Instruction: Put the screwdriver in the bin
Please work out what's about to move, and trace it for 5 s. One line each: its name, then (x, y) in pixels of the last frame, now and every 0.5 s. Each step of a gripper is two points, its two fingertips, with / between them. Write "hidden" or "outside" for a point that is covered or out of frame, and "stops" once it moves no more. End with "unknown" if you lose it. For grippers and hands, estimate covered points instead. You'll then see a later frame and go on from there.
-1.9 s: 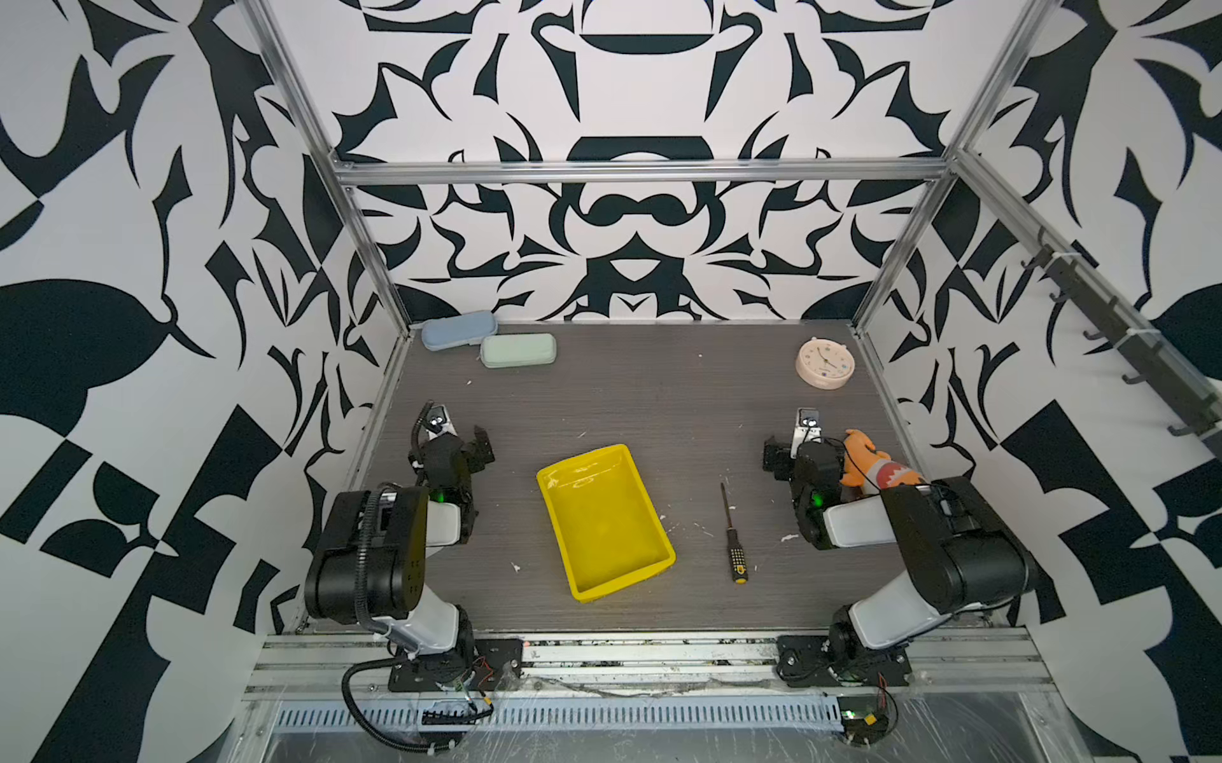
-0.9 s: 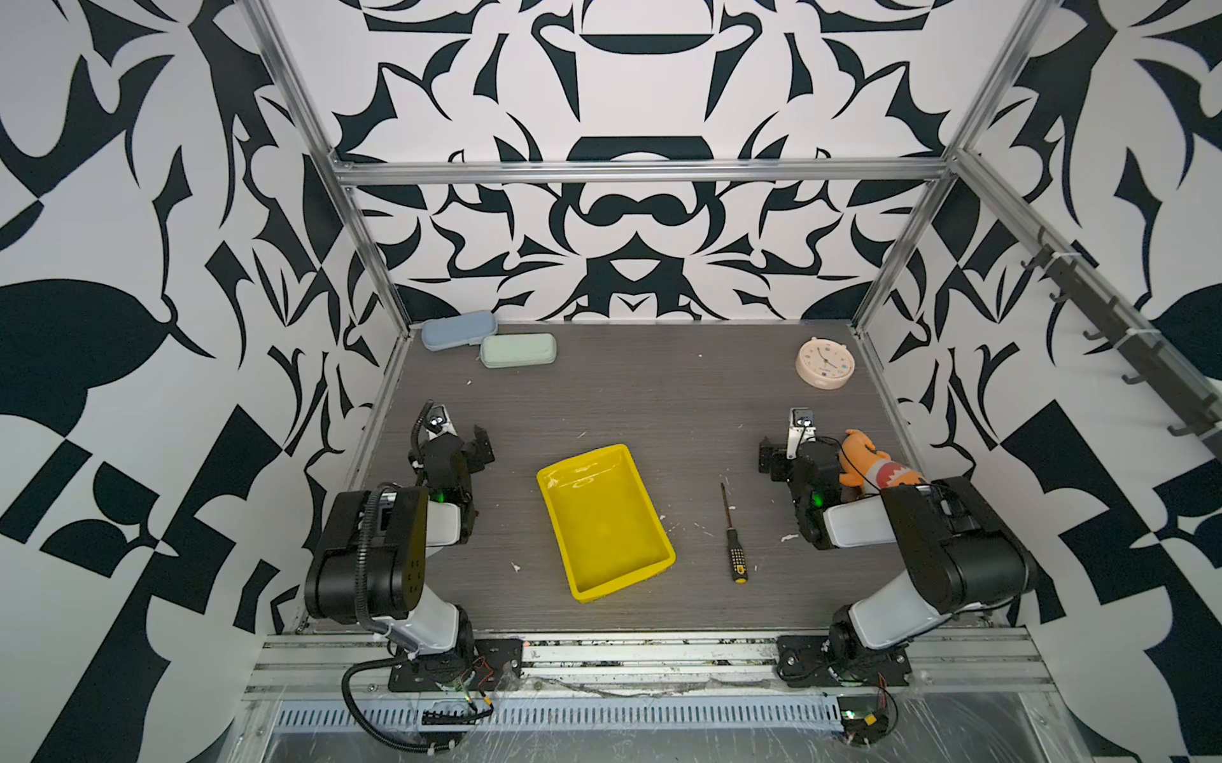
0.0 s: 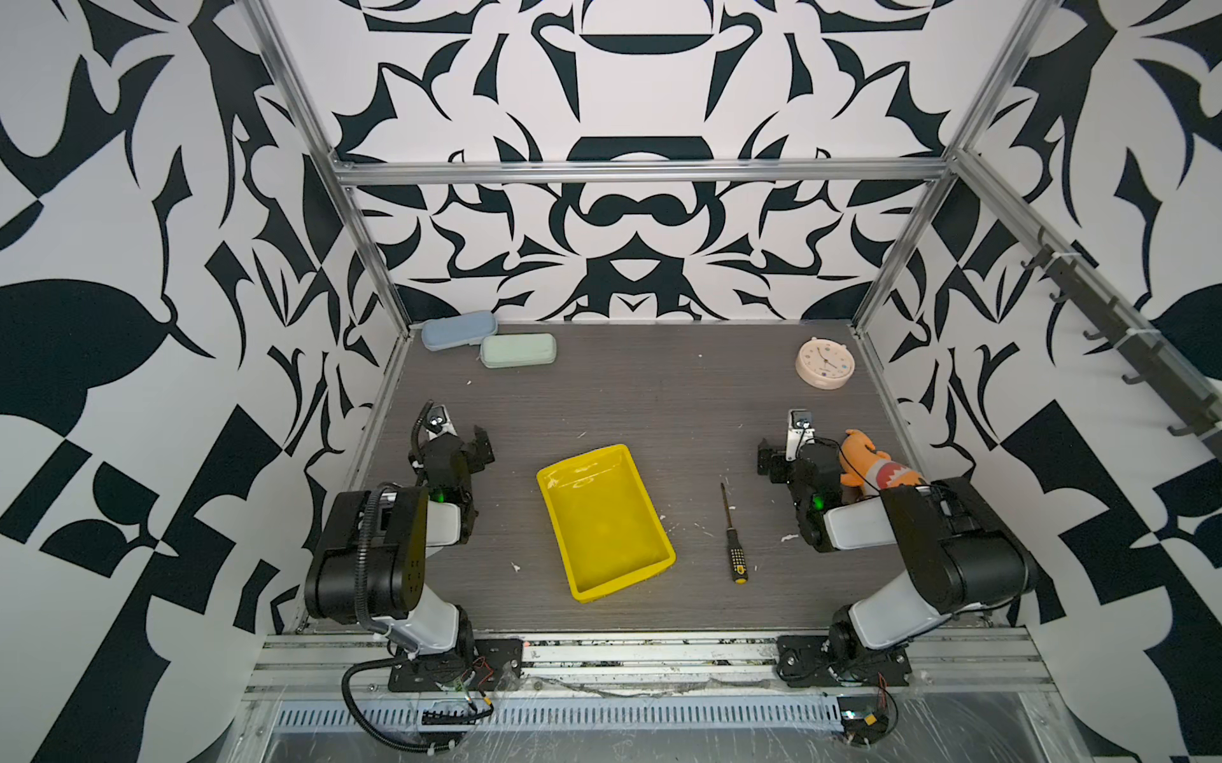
black and yellow screwdriver: (733, 536) (733, 536) (733, 536) (733, 536) (733, 536) (733, 536) (733, 536) (733, 536) (735, 534) (730, 491) (630, 456)
left gripper: (435, 431)/(479, 427) (435, 431)/(479, 427) (439, 428)/(481, 423) (442, 428)/(482, 423) (427, 467)/(465, 462) (421, 478)/(459, 472) stops
right gripper: (764, 443)/(827, 443) (758, 454)/(821, 450) (793, 440)/(855, 446) (826, 432)/(886, 447) (801, 452)/(850, 461) (739, 477)/(785, 477) (726, 511)/(766, 508) (727, 543)/(755, 539) (729, 553)/(746, 552) (721, 517)/(736, 517) (625, 488)/(641, 486)

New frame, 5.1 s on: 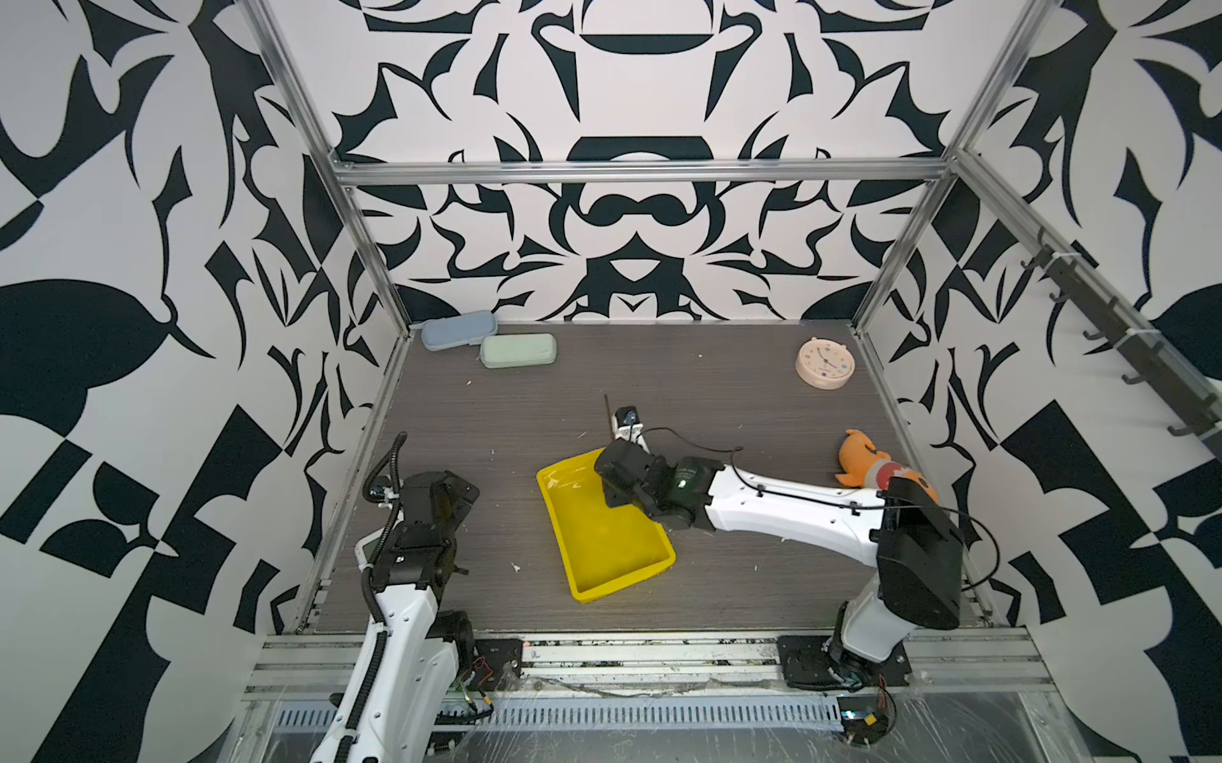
black and yellow screwdriver: (615, 452) (590, 487) (592, 468) (598, 460) (610, 467) stops
yellow plastic bin: (605, 521) (597, 512) (604, 473) (611, 464) stops
left gripper: (420, 479)/(458, 473) (420, 479)/(458, 473) (420, 479)/(458, 473) (420, 479)/(458, 473) (420, 479)/(458, 473) (420, 479)/(458, 473) (420, 479)/(458, 473) (420, 479)/(458, 473) (418, 475)/(456, 467) (428, 443)/(470, 435) (438, 437)/(481, 435)
right gripper: (611, 485)/(626, 483) (588, 520)/(603, 516) (583, 499)/(599, 498) (586, 490)/(605, 490) (604, 465)/(637, 465) (743, 460)/(793, 458) (761, 471)/(817, 463) (771, 437)/(833, 435) stops

